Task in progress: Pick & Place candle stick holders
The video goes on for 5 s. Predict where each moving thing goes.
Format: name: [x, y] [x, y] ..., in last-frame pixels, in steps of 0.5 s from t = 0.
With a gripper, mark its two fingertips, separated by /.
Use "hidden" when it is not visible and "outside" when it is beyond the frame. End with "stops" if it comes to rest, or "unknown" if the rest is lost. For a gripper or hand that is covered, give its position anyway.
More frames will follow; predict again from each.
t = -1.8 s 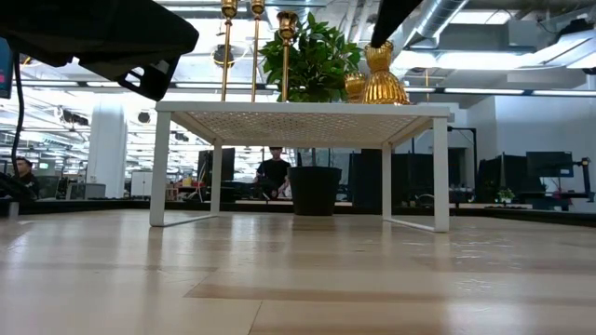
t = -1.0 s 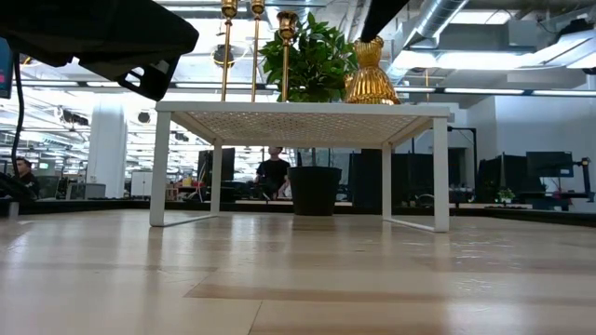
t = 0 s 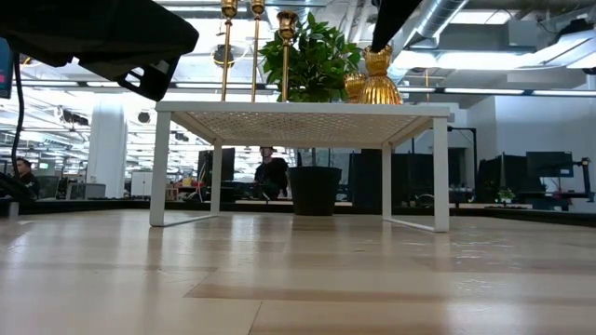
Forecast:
small ribbed gold candle holder: [355, 96] [355, 96] [355, 96] [355, 96] [355, 96] [353, 96] [345, 96] [334, 96] stops
robot's left gripper: [202, 35]/[200, 34] [202, 36]/[200, 34] [202, 36]/[200, 34] [202, 37]/[200, 35] [202, 38]/[200, 36] [201, 40]/[199, 39] [193, 61]/[191, 60] [192, 63]/[190, 61] [175, 49]/[172, 47] outside outside
robot's right gripper: [375, 52]/[374, 53] [374, 51]/[373, 53] [379, 46]/[377, 49] [385, 23]/[384, 24] [375, 58]/[375, 58] [377, 86]/[377, 86] [355, 86]/[355, 86] [357, 86]/[357, 86] [370, 13]/[370, 13] outside outside

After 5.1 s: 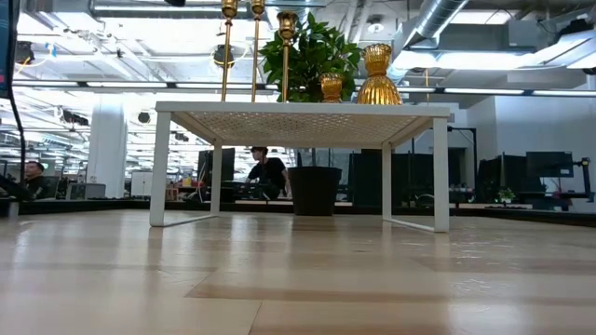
robot's left gripper: outside outside outside outside outside outside outside outside [173, 7]/[173, 7] [153, 71]/[152, 71] [151, 88]/[150, 88]
robot's right gripper: outside outside outside outside outside [481, 35]/[481, 35] [479, 48]/[479, 48] [479, 50]/[479, 50] [479, 62]/[479, 62] stops

